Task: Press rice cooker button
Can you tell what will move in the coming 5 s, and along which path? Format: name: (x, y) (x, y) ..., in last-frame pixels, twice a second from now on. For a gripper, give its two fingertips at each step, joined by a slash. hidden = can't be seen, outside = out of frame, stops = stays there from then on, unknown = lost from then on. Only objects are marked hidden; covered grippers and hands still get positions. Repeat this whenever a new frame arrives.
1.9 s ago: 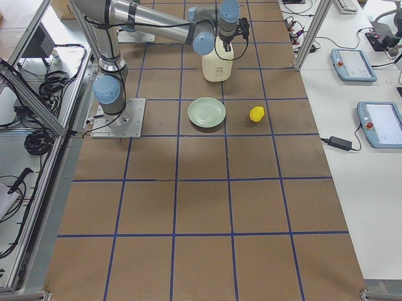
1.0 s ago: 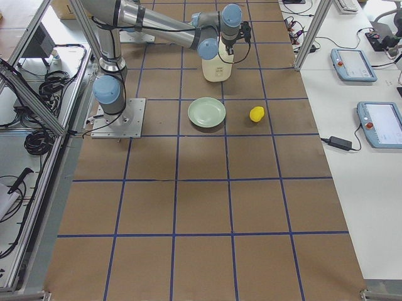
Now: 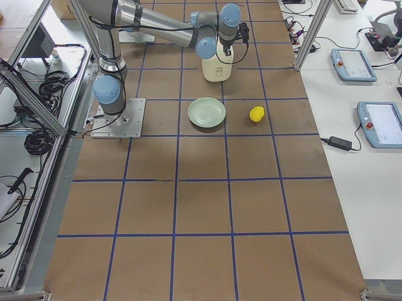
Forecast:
black robot gripper: (228, 55)/(228, 53) (227, 56)/(227, 54) (225, 57)/(225, 55) (225, 55)/(225, 53) (225, 50)/(225, 48) (224, 45)/(224, 43) (224, 44)/(224, 43) (223, 48)/(223, 46) (223, 52)/(223, 50) stops

